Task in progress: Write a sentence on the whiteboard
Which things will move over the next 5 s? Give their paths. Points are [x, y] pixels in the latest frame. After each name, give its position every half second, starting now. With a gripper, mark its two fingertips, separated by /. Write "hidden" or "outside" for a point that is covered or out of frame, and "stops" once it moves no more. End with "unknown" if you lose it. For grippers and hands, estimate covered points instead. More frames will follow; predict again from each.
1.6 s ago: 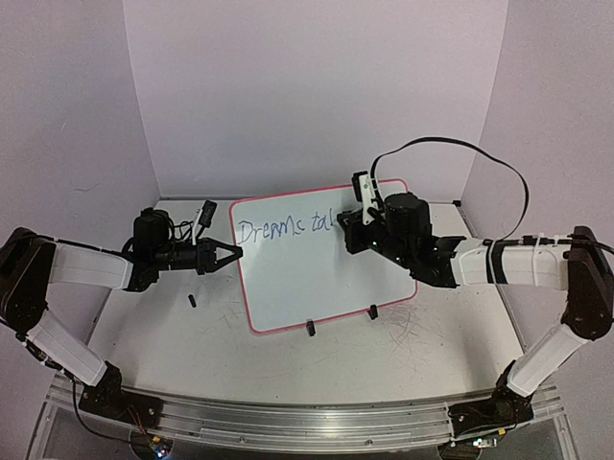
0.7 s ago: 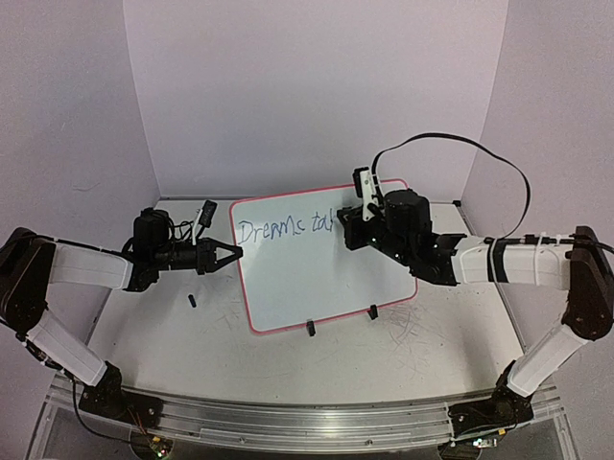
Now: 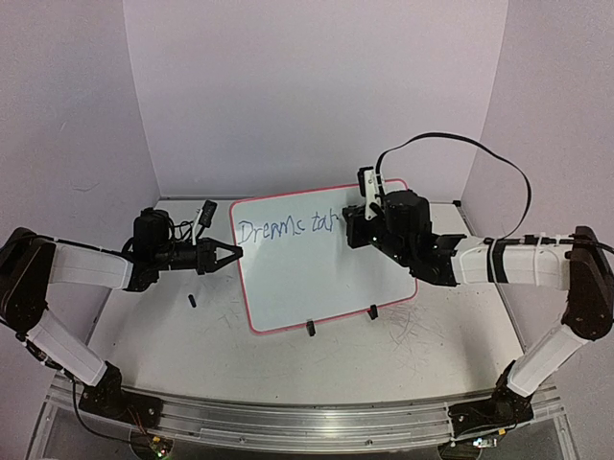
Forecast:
whiteboard marker: [345, 214] [343, 217] [347, 219] [351, 217] [352, 213] [354, 211] [352, 209] [352, 212] [359, 217] [366, 205] [369, 211]
robot's right gripper: [346, 211]/[349, 210] [342, 216]/[346, 215] [346, 218]/[349, 217] [354, 211]/[357, 210] [350, 213]/[353, 212] [356, 208]/[359, 208] [353, 205]/[356, 205] [351, 213]/[354, 213] [359, 214]/[363, 214] [371, 202]/[374, 201] [369, 210]/[372, 208]

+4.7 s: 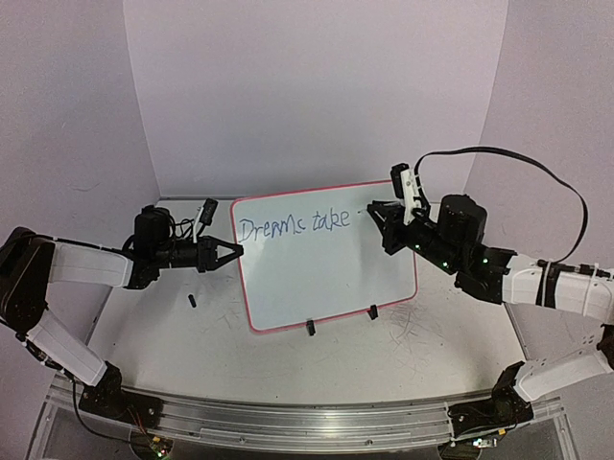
whiteboard marker: [369, 209] [368, 212] [367, 215] [338, 234] [281, 262] [273, 255] [272, 252] [272, 253] [272, 260] [273, 269] [272, 269]
robot's right gripper: [370, 207]/[373, 205] [369, 210]/[372, 208] [370, 210]/[373, 209] [356, 219]/[359, 217] [278, 261]/[281, 258] [266, 256]/[269, 253] [274, 250]/[276, 247] [271, 249]/[274, 247] [270, 252]/[274, 250] [272, 266]/[275, 263] [267, 279]/[270, 276]

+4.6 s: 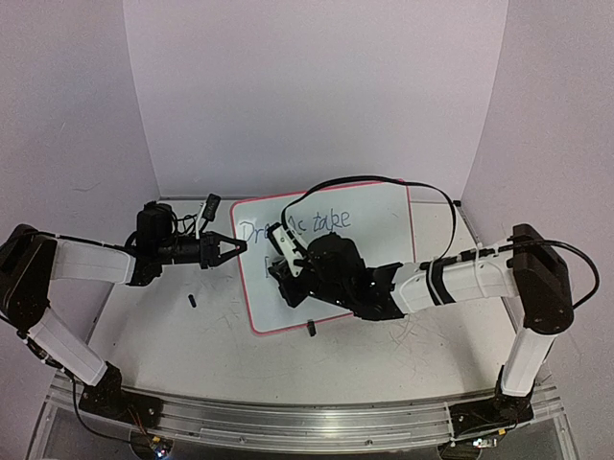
whiteboard marker: [273, 270] [272, 269] [270, 267] [279, 259] [289, 248] [280, 255] [279, 258] [281, 256] [283, 251] [301, 243] [292, 241]
robot's right gripper: [272, 269]/[275, 266] [264, 278]/[267, 275] [268, 266]/[271, 263] [271, 262]/[274, 260] [290, 237]/[293, 234] [274, 258]/[277, 255] [277, 258]/[279, 255] [279, 254]/[282, 252] [281, 249]/[284, 247] [300, 243]/[303, 241] [292, 238]/[295, 236]

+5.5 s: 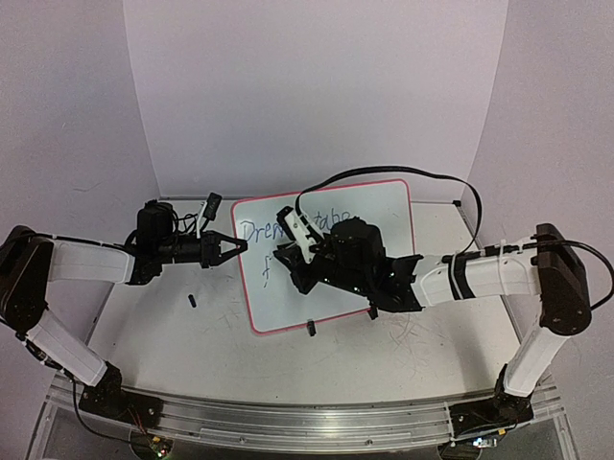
whiteboard marker: [277, 254] [274, 250] [278, 252] [279, 251] [279, 252] [282, 267] [284, 263] stops
robot's right gripper: [276, 252]/[279, 249] [274, 249]/[276, 246] [278, 250]/[281, 248] [278, 249]/[281, 247] [278, 251]/[281, 249] [280, 267]/[283, 265] [282, 262]/[284, 260] [283, 251]/[286, 249] [284, 253]/[288, 251] stops

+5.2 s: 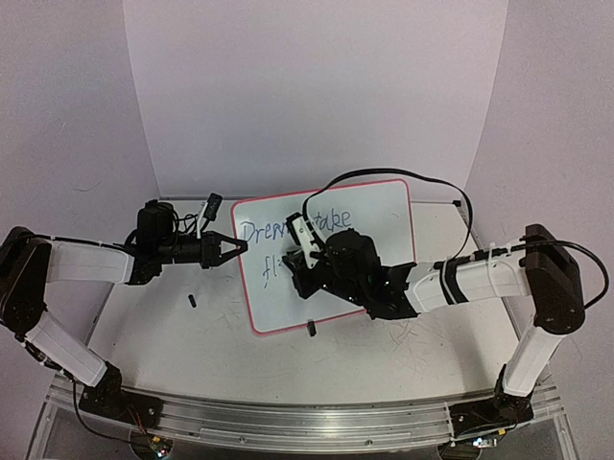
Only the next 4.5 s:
whiteboard marker: [286, 260] [288, 268] [298, 251] [291, 254] [286, 260] [286, 257] [290, 259] stops
robot's right gripper: [286, 258]/[289, 256] [287, 266]/[290, 265] [300, 238]/[303, 236] [287, 253]/[290, 250] [285, 258]/[287, 256] [282, 256]/[284, 253] [288, 255]/[291, 253] stops

